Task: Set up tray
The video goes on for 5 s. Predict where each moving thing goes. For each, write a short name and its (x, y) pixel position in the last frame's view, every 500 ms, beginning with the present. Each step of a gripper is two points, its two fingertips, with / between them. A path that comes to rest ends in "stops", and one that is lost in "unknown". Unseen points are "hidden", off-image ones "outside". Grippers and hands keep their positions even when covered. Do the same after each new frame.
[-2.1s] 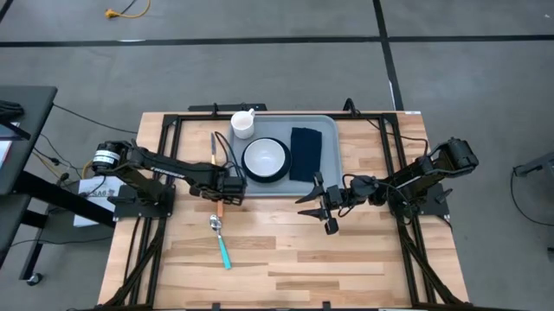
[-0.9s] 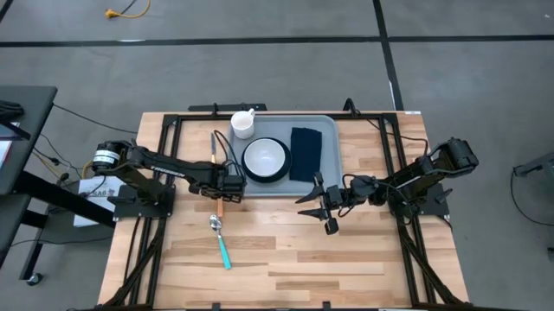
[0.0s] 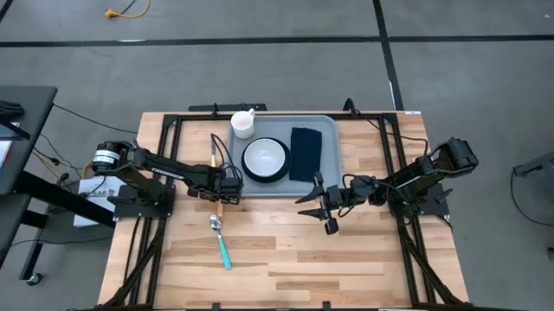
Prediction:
orange-handled fork: (220, 192) (220, 192) (220, 192) (221, 190) (220, 190) (215, 190) (217, 186) (234, 176) (263, 166) (292, 162) (306, 154)
robot's left gripper: (215, 196)/(224, 198) (215, 194)/(224, 196) (215, 193)/(224, 195) (219, 194)/(222, 194) (219, 192)/(222, 193) (212, 190)/(214, 191) (211, 188)/(214, 188) (231, 178)/(234, 179) (259, 169)/(261, 170) (292, 164)/(294, 165) (300, 159)/(303, 160)
robot's right gripper: (298, 213)/(295, 204) (298, 213)/(295, 204) (298, 213)/(295, 204) (298, 213)/(296, 204) (298, 213)/(296, 204) (298, 213)/(295, 204) (297, 212)/(295, 204) (297, 212)/(295, 204) (303, 212)/(301, 203) (324, 213)/(321, 204) (327, 222)/(324, 213)

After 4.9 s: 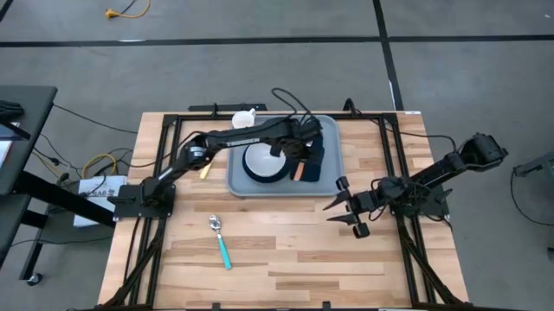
robot's left gripper: (302, 159)/(304, 159) (309, 154)/(312, 154) (309, 155)/(311, 155) (307, 158)/(309, 158) (305, 157)/(308, 157) (304, 157)/(307, 158) (304, 157)/(307, 158) (311, 165)/(315, 166) (272, 179)/(276, 182) (258, 235)/(260, 236) (246, 255)/(246, 255)

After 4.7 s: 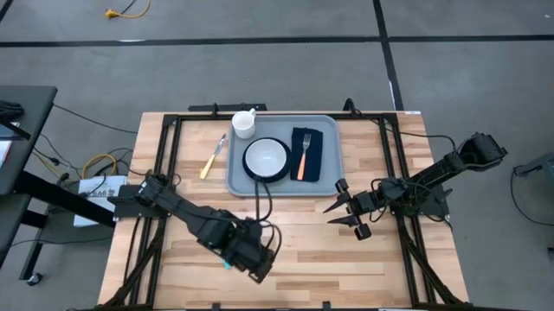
robot's left gripper: (245, 259)/(246, 259) (246, 243)/(247, 244) (202, 202)/(202, 202) (220, 221)/(220, 221) (217, 226)/(217, 227) (200, 225)/(200, 225) (158, 233)/(158, 233) (146, 231)/(146, 231) (164, 217)/(164, 218) (188, 186)/(188, 187) (194, 210)/(194, 211)
robot's right gripper: (328, 222)/(324, 214) (327, 223)/(323, 214) (328, 224)/(324, 215) (327, 234)/(323, 225) (274, 224)/(272, 215) (236, 230)/(237, 222) (207, 238)/(210, 231) (195, 246)/(198, 240) (228, 239)/(231, 233) (267, 233)/(269, 226) (262, 242)/(264, 235)

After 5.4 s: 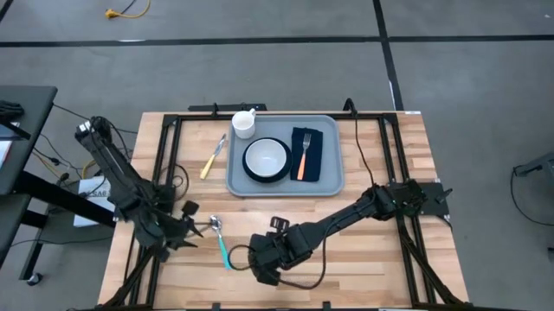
teal-handled spoon: (221, 242) (221, 242) (221, 242) (221, 242) (221, 242) (220, 242) (219, 242) (230, 233) (240, 215) (234, 218) (232, 229)
robot's left gripper: (202, 238)/(198, 246) (215, 235)/(210, 242) (220, 235)/(213, 240) (221, 235)/(214, 240) (221, 234)/(215, 237) (221, 235)/(215, 238) (218, 236)/(218, 237) (229, 227)/(229, 227) (238, 206)/(238, 206) (232, 210)/(232, 210) (229, 222)/(229, 222)
robot's right gripper: (264, 254)/(266, 247) (282, 264)/(283, 256) (286, 263)/(286, 256) (285, 264)/(286, 257) (284, 265)/(284, 257) (282, 265)/(282, 258) (277, 268)/(277, 261) (259, 272)/(261, 264) (257, 263)/(261, 256) (264, 255)/(269, 249) (249, 258)/(253, 251)

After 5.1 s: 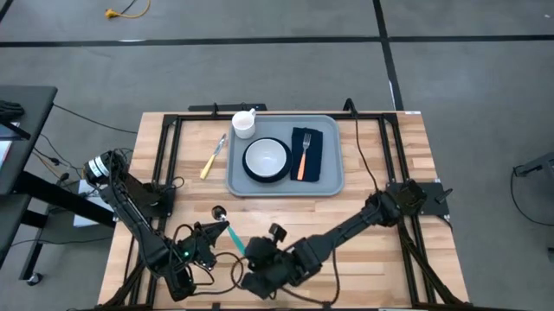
teal-handled spoon: (231, 231) (232, 226) (236, 220) (236, 219) (235, 222) (236, 221) (241, 214) (263, 187) (287, 154) (296, 131) (306, 141)
robot's left gripper: (229, 222)/(229, 222) (233, 216)/(233, 216) (236, 211)/(236, 211) (237, 211)/(237, 211) (237, 211)/(237, 211) (238, 215)/(238, 215) (237, 212)/(237, 213) (225, 209)/(225, 220) (206, 202)/(205, 213) (208, 216)/(206, 226) (204, 227)/(200, 237)
robot's right gripper: (246, 254)/(250, 247) (239, 241)/(248, 227) (236, 234)/(246, 220) (235, 226)/(243, 216) (239, 222)/(240, 220) (240, 223)/(241, 221) (241, 218)/(242, 217) (267, 187)/(269, 186) (288, 156)/(289, 155) (296, 134)/(298, 134) (307, 145)/(308, 145)

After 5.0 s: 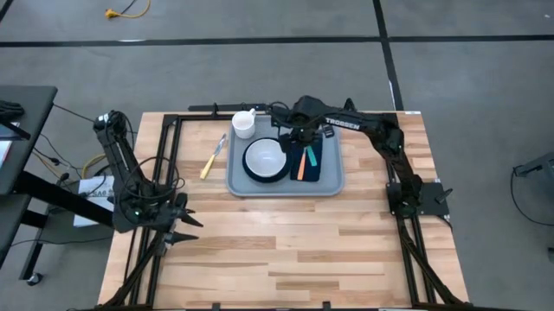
teal-handled spoon: (306, 141) (304, 142) (302, 144) (301, 147) (299, 151) (299, 153) (299, 153) (296, 154) stops
robot's left gripper: (204, 227)/(200, 237) (204, 216)/(199, 227) (222, 226)/(213, 235) (218, 226)/(210, 234) (219, 223)/(211, 232) (219, 223)/(212, 232) (219, 223)/(212, 231) (219, 223)/(212, 231) (219, 223)/(212, 232) (220, 222)/(213, 231) (235, 204)/(234, 213)
robot's right gripper: (307, 145)/(308, 145) (306, 122)/(308, 122) (297, 139)/(298, 139) (302, 152)/(303, 152) (295, 153)/(296, 153) (296, 154)/(298, 154) (296, 154)/(298, 154) (294, 153)/(297, 154) (295, 151)/(298, 152) (301, 144)/(304, 144) (307, 138)/(311, 137)

